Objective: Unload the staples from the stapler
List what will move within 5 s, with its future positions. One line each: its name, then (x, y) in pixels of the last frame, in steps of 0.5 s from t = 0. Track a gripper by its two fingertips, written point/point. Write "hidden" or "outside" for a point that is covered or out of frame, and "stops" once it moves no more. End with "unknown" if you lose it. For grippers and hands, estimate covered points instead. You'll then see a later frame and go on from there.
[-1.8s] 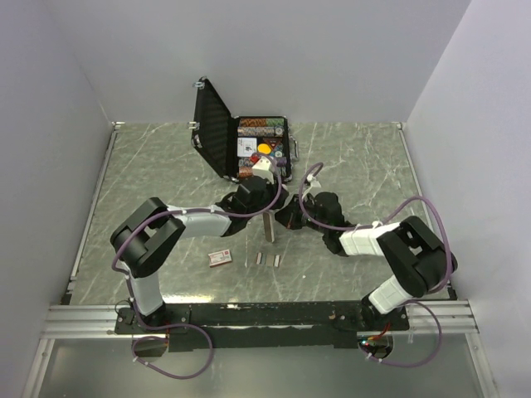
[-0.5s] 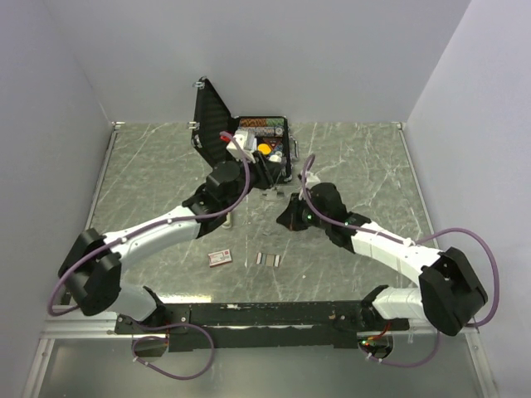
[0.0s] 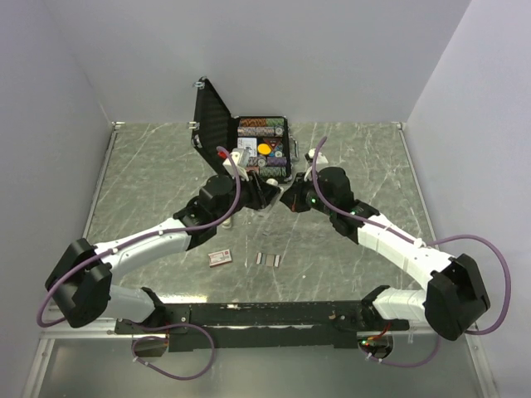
white stapler: (269, 194) (275, 189) (274, 204) stops
robot's left gripper: (273, 188)/(279, 189) (275, 186)/(283, 188) (277, 195)/(284, 197) (274, 192)/(281, 195) (271, 188)/(285, 195) (245, 156)/(267, 160) (211, 188)/(236, 191) (210, 199)/(235, 203) stops
robot's right gripper: (279, 197)/(279, 197) (282, 200)/(282, 200) (292, 208)/(292, 208) (295, 217)/(295, 217) (292, 220)/(296, 219) (279, 222)/(290, 219) (260, 231)/(272, 222) (257, 235)/(268, 223) stops

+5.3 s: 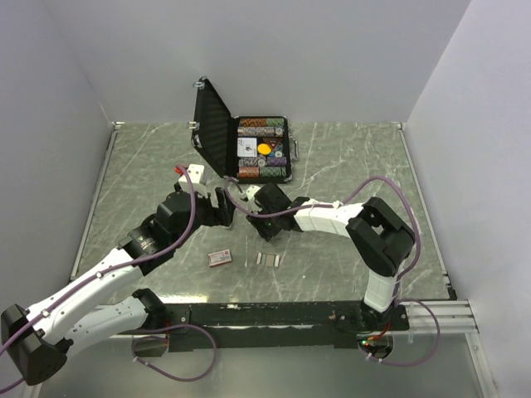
robot's left gripper: (209, 199)/(235, 203) (209, 199)/(235, 203) (210, 199)/(236, 203) (209, 197)/(235, 201) (214, 201)/(238, 206) (215, 204)/(239, 210) (215, 205)/(239, 210) (216, 205)/(240, 211) (216, 206)/(240, 212) (217, 207)/(242, 212) (223, 209)/(247, 216)
robot's right gripper: (261, 236)/(268, 228) (263, 233)/(266, 230) (267, 238)/(269, 236) (264, 246)/(267, 245) (267, 251)/(269, 251) (266, 258)/(269, 258) (268, 257)/(271, 257) (267, 258)/(273, 258) (270, 246)/(278, 246) (291, 233)/(302, 234) (288, 237)/(300, 236)

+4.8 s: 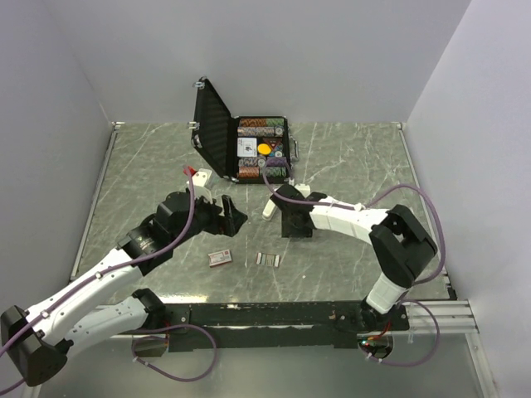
robot's right gripper: (288, 235)/(301, 235) (286, 234)/(297, 233) (289, 233)/(295, 233) (291, 234)/(293, 234) (282, 245)/(284, 244) (269, 247)/(272, 247) (265, 253)/(268, 253) (265, 254)/(268, 254) (267, 256)/(270, 256) (268, 255)/(272, 254) (267, 253)/(275, 252)

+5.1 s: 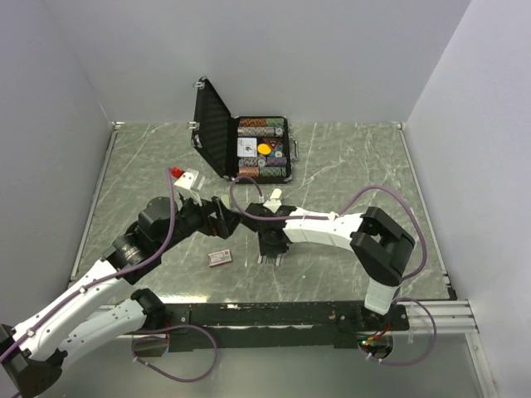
red and white staple box sleeve: (220, 258) (220, 258) (220, 258) (220, 258) (220, 258) (223, 257) (227, 256) (234, 257) stops
robot's left gripper: (220, 206)/(243, 214) (216, 218)/(239, 220) (213, 245)/(213, 245) (192, 263)/(192, 263) (200, 261)/(200, 261) (209, 254)/(209, 254) (214, 251)/(214, 251) (222, 250)/(222, 250) stops
robot's right gripper: (267, 253)/(275, 252) (281, 255)/(291, 255) (282, 257)/(292, 256) (279, 255)/(289, 254) (278, 258)/(287, 258) (279, 259)/(286, 258) (278, 259)/(284, 258) (280, 258)/(280, 258) (277, 255)/(277, 255) (274, 256)/(274, 256) (271, 255)/(271, 255)

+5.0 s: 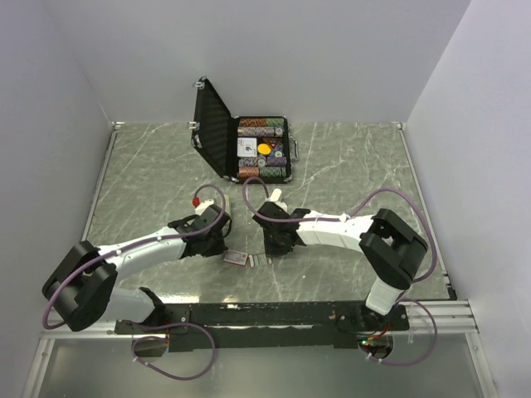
red and white staple box sleeve: (236, 258) (238, 258) (240, 258) (242, 258) (243, 257) (247, 254) (249, 252) (254, 250) (261, 248) (267, 245) (268, 245)
small staple box tray: (261, 260) (259, 259) (259, 258) (261, 255) (261, 253) (260, 252) (256, 250) (256, 250) (263, 248) (269, 245) (269, 245)
robot's left gripper: (221, 250)/(221, 250) (225, 253)/(225, 253) (229, 255)/(229, 255) (229, 257)/(229, 257) (230, 259)/(230, 259) (234, 257)/(234, 257) (238, 253)/(238, 253) (243, 250)/(243, 250) (250, 247)/(250, 247) (256, 243)/(256, 243) (255, 243)/(255, 243)
robot's right gripper: (271, 255)/(271, 255) (268, 255)/(268, 255) (269, 253)/(269, 253) (270, 250)/(270, 250) (271, 249)/(271, 249) (269, 248)/(269, 248) (264, 247)/(264, 247) (264, 248)/(264, 248) (272, 247)/(274, 247) (278, 242)/(281, 242) (289, 246)/(289, 246)

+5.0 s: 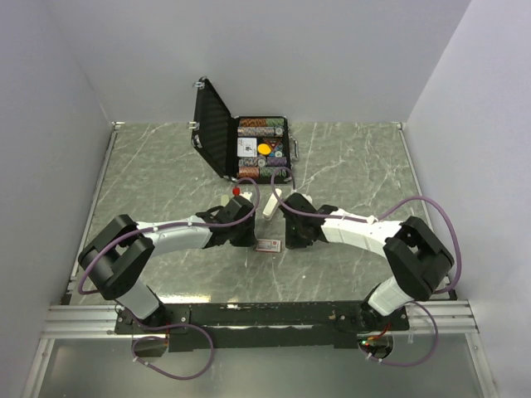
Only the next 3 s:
robot's left gripper: (255, 243)/(255, 243) (254, 244)/(254, 244) (257, 243)/(257, 243) (257, 243)/(257, 243) (241, 224)/(249, 224) (210, 187)/(240, 188) (199, 179)/(230, 181)
robot's right gripper: (289, 246)/(289, 246) (285, 247)/(285, 247) (280, 246)/(280, 246) (283, 242)/(283, 242) (298, 217)/(311, 218) (293, 183)/(322, 184) (303, 171)/(334, 172)

